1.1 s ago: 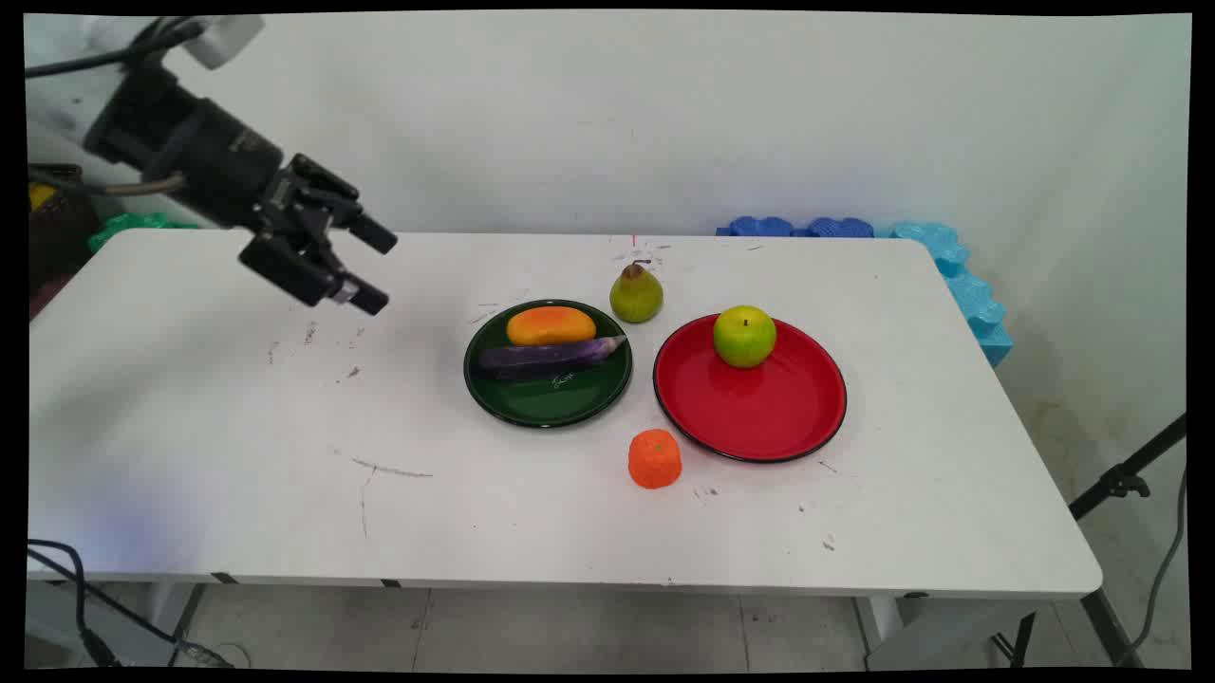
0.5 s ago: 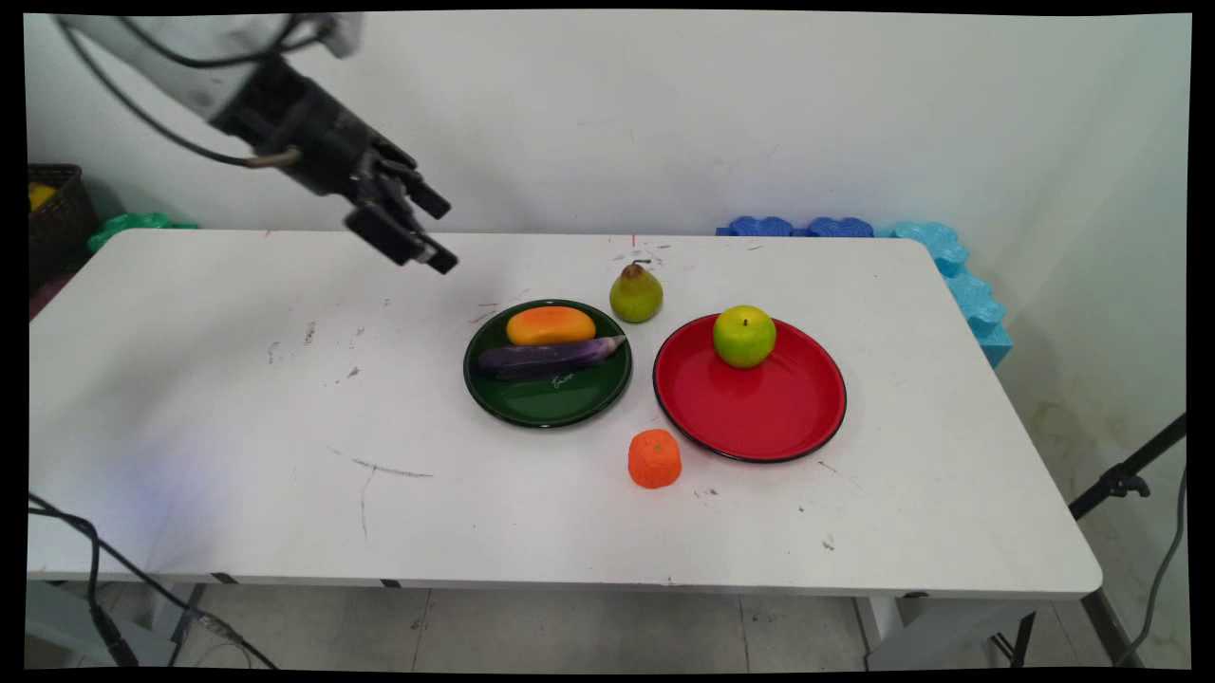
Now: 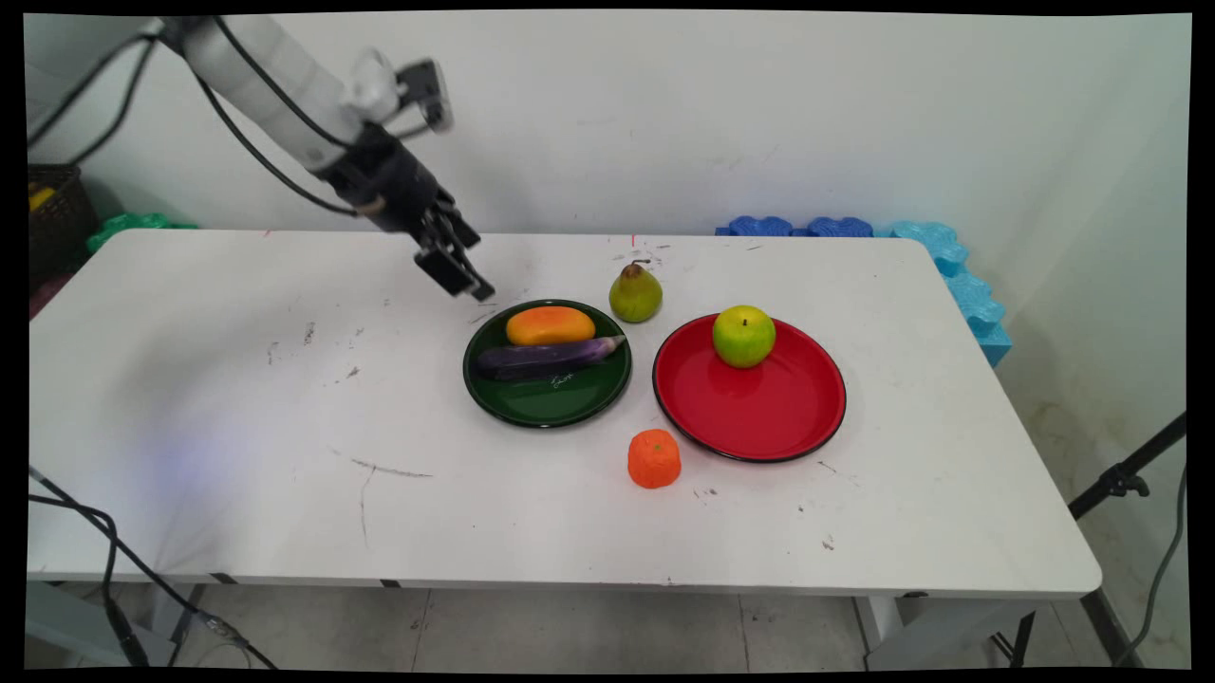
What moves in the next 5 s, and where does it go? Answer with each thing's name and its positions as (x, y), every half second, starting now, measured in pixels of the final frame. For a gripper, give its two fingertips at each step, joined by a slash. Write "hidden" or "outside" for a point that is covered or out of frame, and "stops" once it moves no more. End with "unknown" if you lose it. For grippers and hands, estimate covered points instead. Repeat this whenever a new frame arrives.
purple eggplant: (549, 357) (549, 357) (549, 357) (549, 357) (552, 357) (560, 357) (590, 343) (636, 358) (646, 420) (644, 477) (643, 508)
black robot gripper: (486, 294)/(473, 241) (491, 344)/(482, 289) (496, 362)/(490, 311) (501, 378)/(499, 332) (507, 383)/(507, 343) (516, 379)/(516, 346) (541, 366)/(541, 336) (580, 381)/(580, 351) (586, 445)/(588, 412) (583, 502)/(586, 468) (586, 533)/(589, 491)

